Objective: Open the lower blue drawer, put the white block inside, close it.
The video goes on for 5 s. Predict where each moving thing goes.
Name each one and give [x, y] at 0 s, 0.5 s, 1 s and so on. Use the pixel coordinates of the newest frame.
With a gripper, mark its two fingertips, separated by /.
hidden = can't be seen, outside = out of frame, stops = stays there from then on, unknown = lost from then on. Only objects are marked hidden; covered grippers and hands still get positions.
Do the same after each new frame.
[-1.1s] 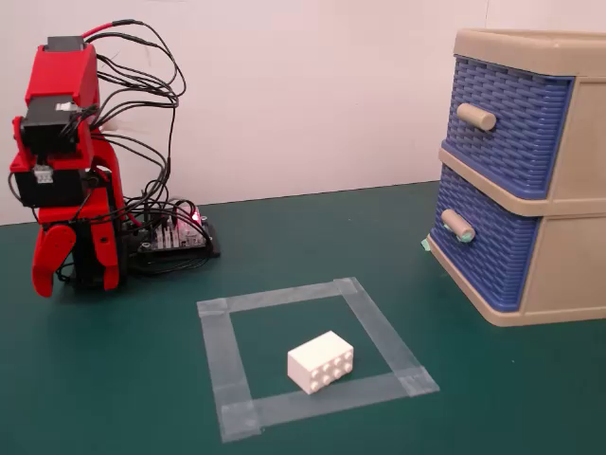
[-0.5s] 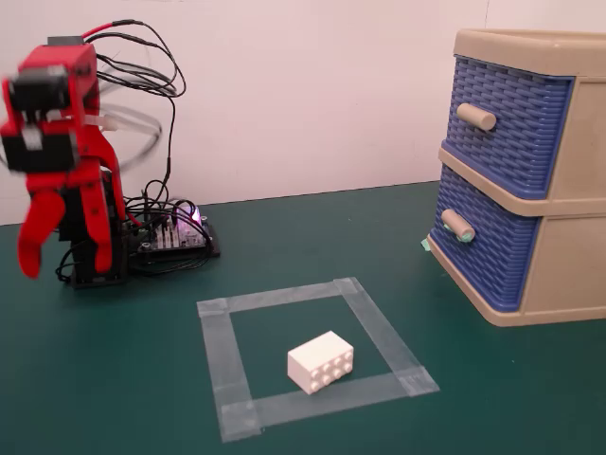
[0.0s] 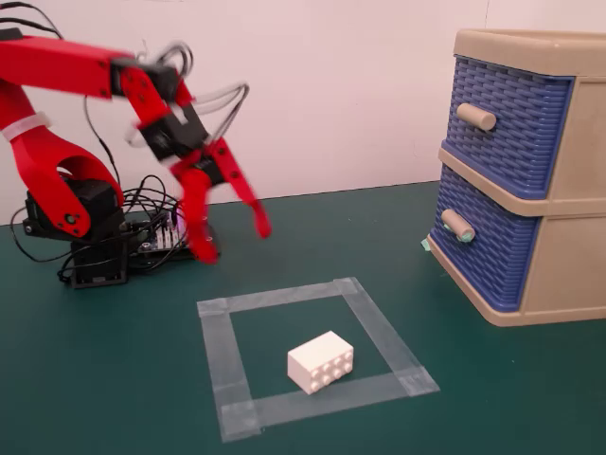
white block: [320, 362] [320, 362] [320, 362] [320, 362] [320, 362] [320, 362] [320, 362] [320, 362] [307, 357] [329, 306] [410, 190]
blue drawer with green-tipped handle: [528, 233] [528, 233] [528, 233] [521, 234] [485, 237] [448, 240] [441, 241] stops
red robot gripper: [209, 261]/[265, 235] [298, 254]/[336, 224] [386, 246]/[408, 213] [447, 241]/[457, 206] [402, 245]/[415, 214] [357, 249]/[374, 223] [271, 220]/[319, 195] [276, 310]/[331, 324] [276, 343]/[321, 369] [306, 308]/[345, 324] [393, 204]/[432, 192]

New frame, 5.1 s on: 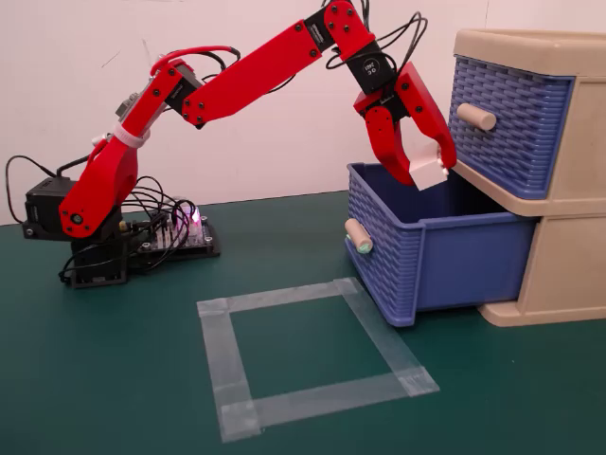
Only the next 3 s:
blue drawer with green-tipped handle: [441, 241] [441, 241] [482, 237] [521, 234] [528, 233] stops
red robot gripper: [410, 183]/[450, 166] [318, 136]/[378, 118] [351, 226]/[408, 214] [312, 176]/[376, 151] [168, 198]/[238, 179] [53, 291]/[121, 283] [55, 292]/[122, 282]

